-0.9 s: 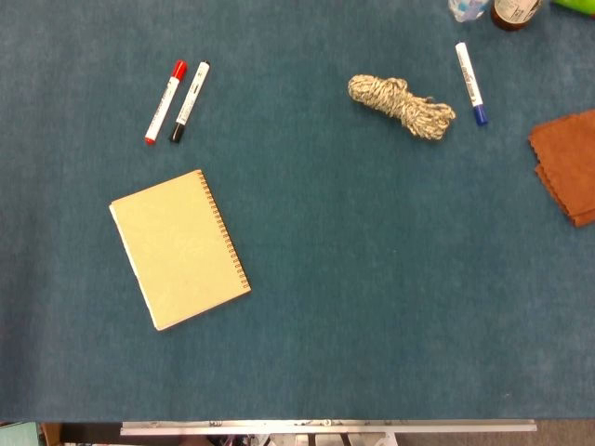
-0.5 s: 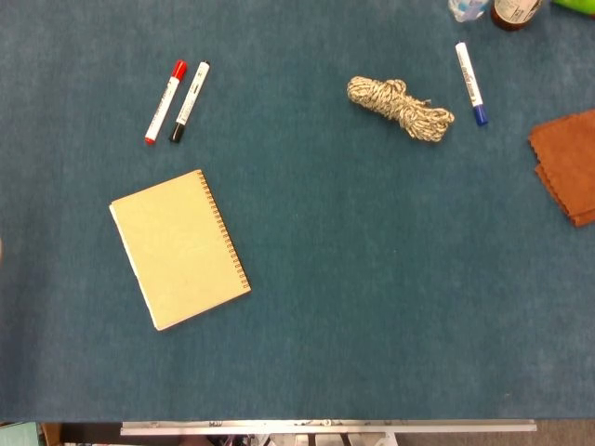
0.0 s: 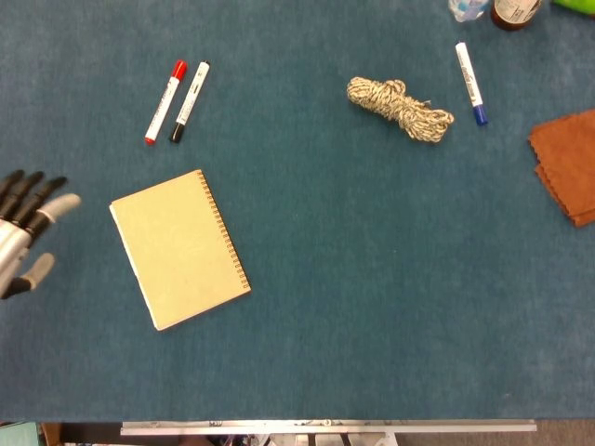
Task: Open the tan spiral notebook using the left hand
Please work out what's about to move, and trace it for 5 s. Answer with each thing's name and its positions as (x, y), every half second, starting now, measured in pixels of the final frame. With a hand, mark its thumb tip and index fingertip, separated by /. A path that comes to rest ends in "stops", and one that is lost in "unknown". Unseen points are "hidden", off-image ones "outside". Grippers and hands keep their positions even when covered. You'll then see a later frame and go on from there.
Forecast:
tan spiral notebook: (179, 249) (179, 249) (179, 249) (179, 249) (182, 247) (190, 245) (204, 244) stops
white and black robot hand: (50, 256)/(80, 199) (113, 267)/(154, 227) (121, 265)/(164, 226) (120, 266)/(160, 226) (136, 259)/(172, 221) (143, 257)/(179, 222) (164, 264)/(181, 251) (189, 267)/(197, 265) (214, 266)/(226, 262) (224, 262)/(233, 258) (209, 259)/(212, 259)

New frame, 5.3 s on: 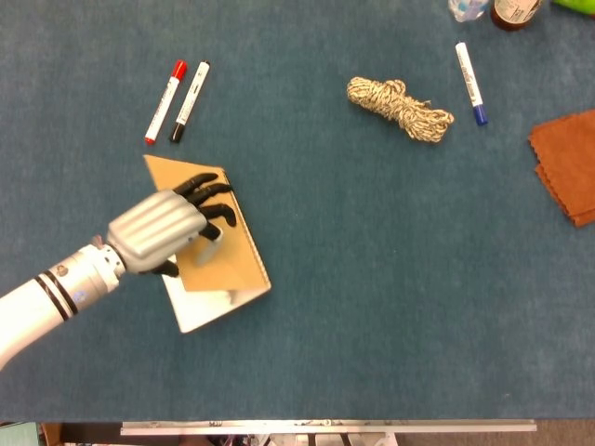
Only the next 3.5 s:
tan spiral notebook: (205, 245) (210, 258) (218, 260) (237, 258) (248, 260) stops
white and black robot hand: (195, 264)/(198, 264) (242, 284)/(244, 286) (271, 289)/(279, 293) (309, 295)/(331, 289) (333, 297)/(390, 254) (311, 286)/(366, 234) (192, 245)/(224, 180) (72, 233)/(77, 161)

